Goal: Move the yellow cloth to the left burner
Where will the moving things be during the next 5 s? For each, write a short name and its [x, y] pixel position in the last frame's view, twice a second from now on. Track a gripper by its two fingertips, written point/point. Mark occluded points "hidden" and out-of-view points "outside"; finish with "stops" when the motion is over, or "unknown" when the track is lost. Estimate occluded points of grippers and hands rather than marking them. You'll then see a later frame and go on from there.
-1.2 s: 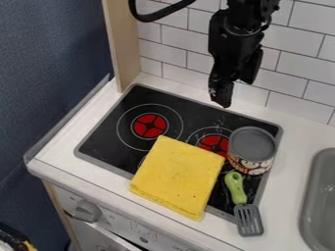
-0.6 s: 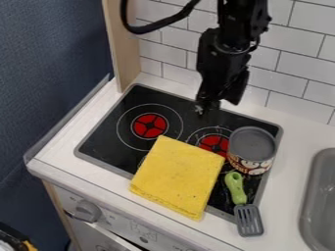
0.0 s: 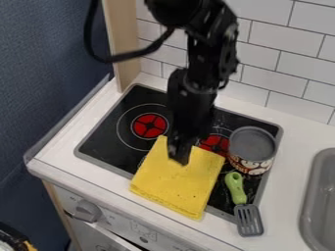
yellow cloth: [178, 177] [178, 177] [180, 171] [185, 151] [179, 132] [163, 116] [147, 106] stops
black robot gripper: [177, 162]/[181, 160] [169, 174]/[173, 172] [169, 171]/[173, 168] [174, 151]/[178, 149] [170, 134]/[173, 131] [154, 119]/[157, 117] [138, 110]/[142, 107] [138, 101]/[141, 98] [146, 88]/[149, 85] [148, 82]/[151, 80] [147, 82]/[150, 80]

